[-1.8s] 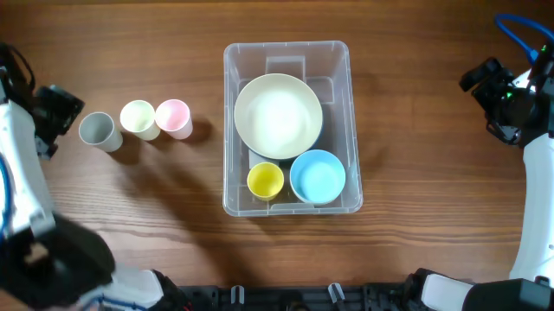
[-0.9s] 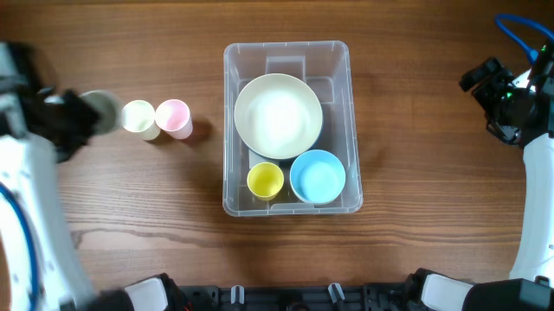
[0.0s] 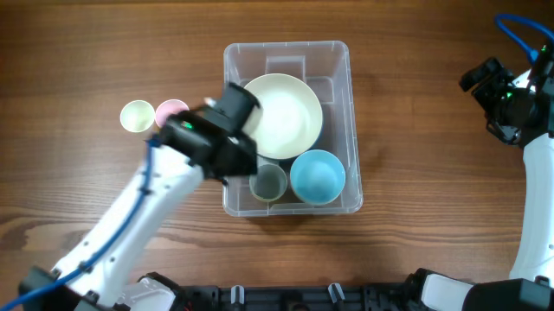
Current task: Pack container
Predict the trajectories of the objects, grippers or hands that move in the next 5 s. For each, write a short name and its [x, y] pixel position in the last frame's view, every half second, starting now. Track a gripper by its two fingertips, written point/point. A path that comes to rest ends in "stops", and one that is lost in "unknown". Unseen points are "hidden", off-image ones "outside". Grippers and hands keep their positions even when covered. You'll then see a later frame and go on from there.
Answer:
cream cup: [140, 120] [140, 120] [132, 124] [227, 143] [267, 178] stops
pink cup: [174, 119] [174, 119] [174, 119] hidden [174, 119] [174, 119] [174, 119] [244, 158] [266, 175] stops
robot's left gripper: [217, 164]/[250, 162] [93, 137]/[117, 113] [125, 138]/[125, 138] [209, 147]/[209, 146] [241, 178]/[261, 179] [143, 134]/[172, 114] [168, 137]/[168, 137] [238, 160]/[239, 160] [224, 161]/[270, 158] [176, 124]/[232, 122] [90, 182]/[152, 174]

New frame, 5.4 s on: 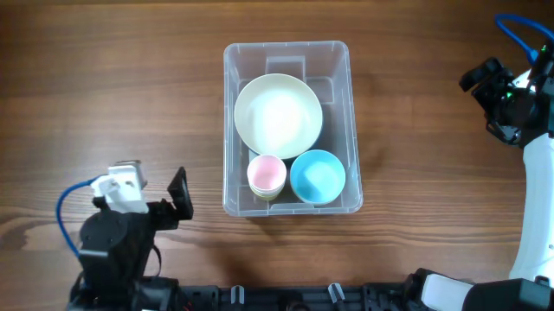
robot's left gripper: [132, 173]/[182, 169] [151, 189]/[195, 186] [157, 197]/[199, 195] stops
robot's right gripper: [466, 78]/[496, 115] [466, 78]/[496, 115] [466, 78]/[496, 115] [466, 79]/[497, 115] [456, 112]/[498, 137] [397, 171]/[439, 174] [388, 176]/[428, 177] stops

